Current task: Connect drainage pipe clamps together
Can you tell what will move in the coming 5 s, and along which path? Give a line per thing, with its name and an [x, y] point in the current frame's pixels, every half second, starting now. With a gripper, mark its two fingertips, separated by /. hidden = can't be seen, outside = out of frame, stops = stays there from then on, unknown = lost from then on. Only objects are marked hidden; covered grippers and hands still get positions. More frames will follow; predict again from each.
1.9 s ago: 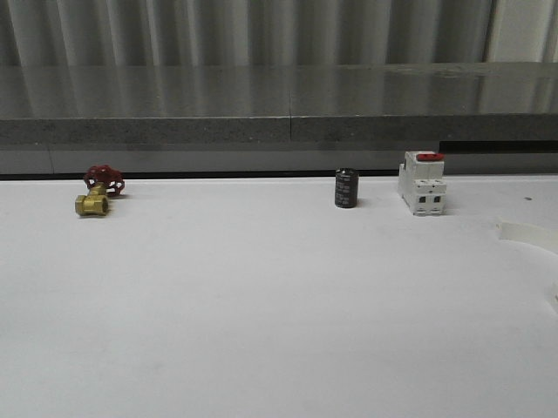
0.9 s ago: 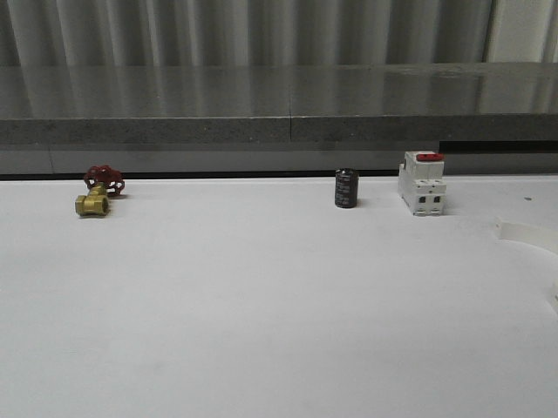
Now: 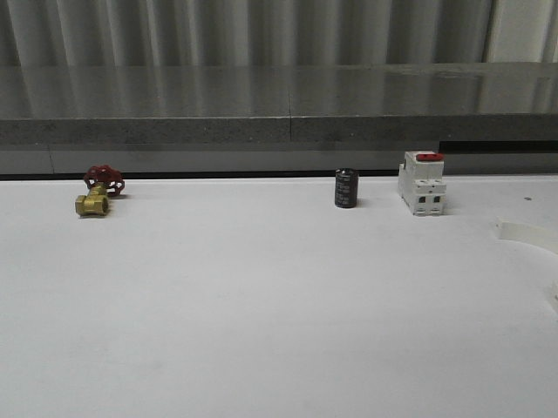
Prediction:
white half-ring pipe clamp: hidden hidden hidden hidden hidden hidden hidden [95, 171] [186, 259] [203, 262] [204, 271]
robot's left gripper: outside outside outside outside outside outside outside [56, 141]/[72, 140] [156, 235]/[171, 234] [175, 238]/[190, 237] [155, 239]/[210, 235]

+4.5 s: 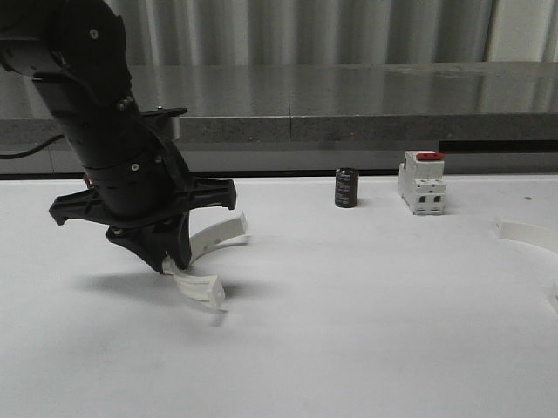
robot's left gripper: [175, 238]/[190, 237] [155, 239]/[210, 235] [140, 170]/[207, 163] outside/[55, 85] outside stops

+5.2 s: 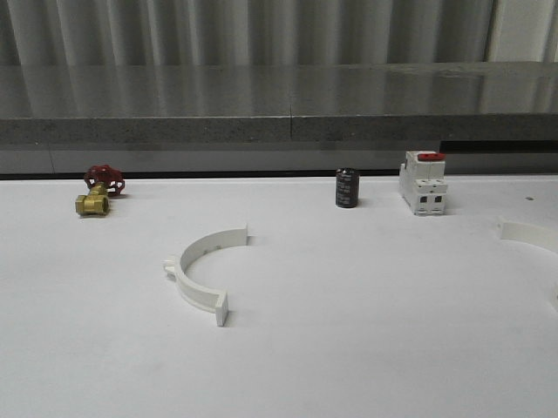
white half-ring pipe clamp: [549, 258] [549, 258] [549, 258] [549, 258] [549, 258] [547, 259] [527, 247] [458, 225] [367, 224] [322, 253] [307, 256]
robot's right gripper: outside outside outside outside outside outside outside [472, 233]/[493, 233] [380, 228]/[400, 229] [342, 259]/[362, 260] [323, 272]/[344, 274]

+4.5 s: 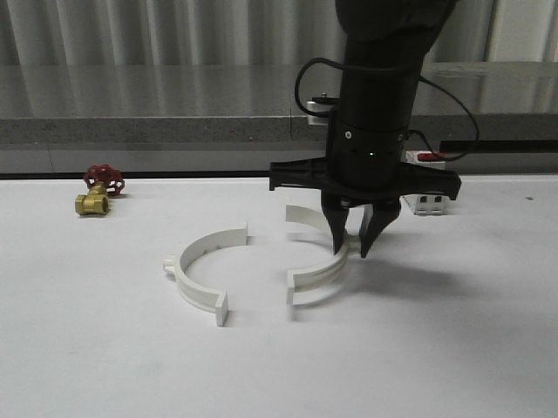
white half-ring pipe clamp: [322, 253] [307, 256] [293, 259] [283, 261] [278, 259] [276, 259] [275, 260] [274, 267] [274, 268] [274, 274] [274, 275]
robot's right gripper: [342, 259]/[362, 260] [323, 272]/[344, 274] [312, 270]/[332, 272] [308, 269]/[328, 272] [302, 270]/[323, 273] [301, 270]/[322, 273] [300, 273]/[320, 276] [300, 278]/[320, 281] [299, 278]/[320, 281] [280, 276]/[323, 283] [280, 265]/[325, 271]

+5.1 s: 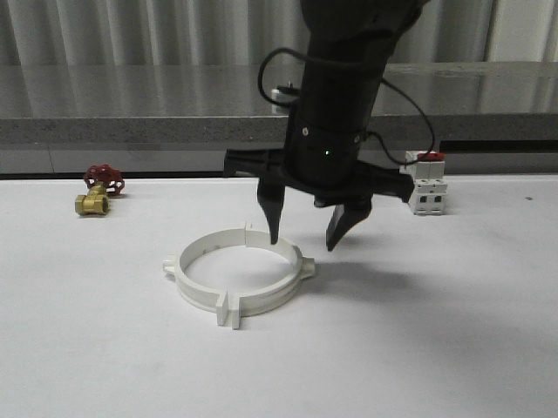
robot's right gripper: [282, 243]/[327, 249] [384, 127]/[432, 126] outside outside stops

